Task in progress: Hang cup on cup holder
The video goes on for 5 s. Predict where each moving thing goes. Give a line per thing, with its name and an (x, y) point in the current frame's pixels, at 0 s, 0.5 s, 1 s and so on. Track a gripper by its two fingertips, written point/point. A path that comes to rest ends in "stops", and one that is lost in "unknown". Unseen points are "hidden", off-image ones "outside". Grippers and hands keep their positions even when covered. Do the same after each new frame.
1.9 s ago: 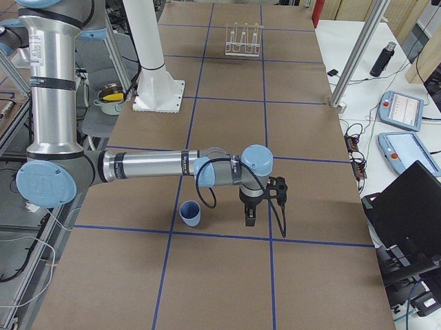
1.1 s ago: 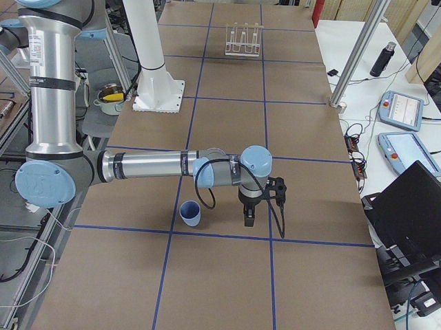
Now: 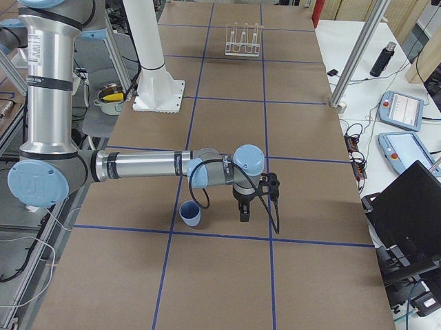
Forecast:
light blue cup: (190, 213) (190, 213) (190, 213) (190, 213) (190, 213) (190, 213) (192, 210) (201, 193) (210, 175) (220, 159) (246, 151)
robot's left gripper: outside outside outside outside outside outside outside outside outside outside outside/(253, 2)
robot's right gripper: (241, 194)/(243, 217) (225, 194)/(228, 216) (205, 198)/(207, 220) (195, 201)/(197, 223) (191, 203)/(195, 224) (189, 207)/(193, 228) (188, 212)/(191, 231) (191, 217)/(192, 221) (201, 193)/(201, 194) (220, 165)/(220, 167) (249, 141)/(248, 143)

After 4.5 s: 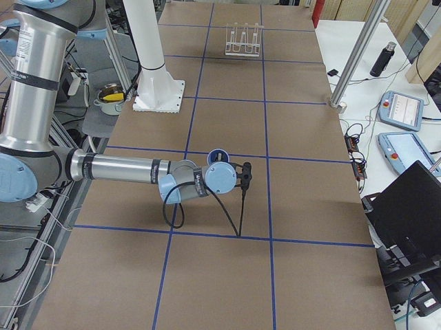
light blue cup: (218, 159) (243, 152) (269, 145) (289, 136) (288, 120) (279, 102) (268, 87) (258, 75) (251, 63) (244, 51) (238, 42)
robot's left gripper: outside outside/(252, 2) (265, 3)/(260, 7) (270, 9)/(267, 13) (271, 16)/(270, 18) (267, 26)/(267, 26) (262, 29)/(265, 27) (258, 34)/(262, 28) (253, 39)/(259, 28) (249, 37)/(257, 24) (244, 40)/(252, 24)
robot's right gripper: (218, 168)/(218, 169) (246, 143)/(246, 144) (273, 140)/(273, 141) (289, 142)/(289, 143) (284, 124)/(284, 125) (274, 106)/(274, 107) (265, 95)/(265, 96) (252, 83)/(251, 84) (240, 70)/(239, 71) (235, 56)/(234, 57) (233, 51)/(233, 52)

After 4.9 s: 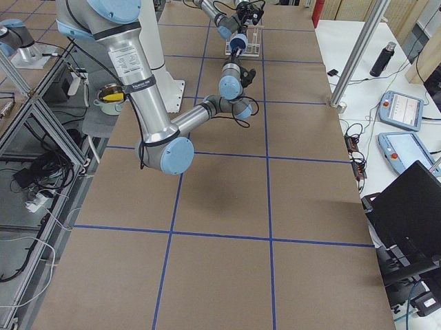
light blue cup: (238, 43) (237, 41) (235, 40) (233, 39) (232, 38) (231, 38) (230, 37) (235, 33) (254, 23) (274, 14) (276, 12)
robot's left gripper: (245, 39)/(254, 24) (239, 42)/(248, 27) (235, 44)/(244, 29) (232, 45)/(241, 30) (229, 45)/(238, 30) (227, 45)/(235, 31) (227, 43)/(234, 32) (231, 40)/(238, 28) (257, 23)/(262, 10) (273, 13)/(276, 4) (277, 9)/(280, 5)
robot's right gripper: (234, 51)/(233, 52) (233, 50)/(232, 51) (230, 49)/(230, 49) (228, 48)/(227, 48) (227, 47)/(226, 48) (226, 47)/(225, 48) (226, 45)/(222, 52) (231, 43)/(225, 60) (232, 67)/(232, 85) (237, 108)/(242, 127) (248, 147)/(254, 167)

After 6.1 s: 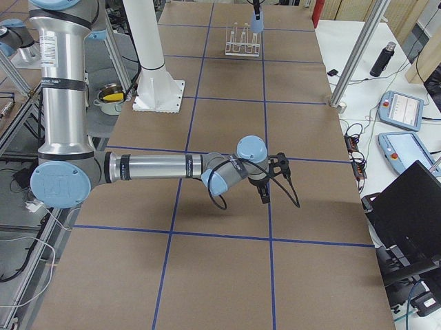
light blue cup: (257, 22) (257, 24) (256, 26) (256, 29) (256, 32) (256, 35) (254, 40) stops
robot's left gripper: (258, 14)/(258, 20) (256, 21)/(257, 26) (257, 21)/(257, 27) (257, 22)/(257, 28) (259, 26)/(259, 31) (258, 29)/(259, 35) (257, 29)/(257, 36) (256, 23)/(255, 31) (261, 5)/(257, 12) outside outside
robot's right gripper: (259, 178)/(266, 198) (258, 171)/(265, 191) (257, 172)/(264, 192) (257, 172)/(264, 192) (257, 171)/(264, 192) (257, 170)/(263, 190) (256, 169)/(263, 190) (258, 168)/(264, 188) (264, 163)/(268, 183) (259, 168)/(263, 189) (257, 169)/(261, 190)

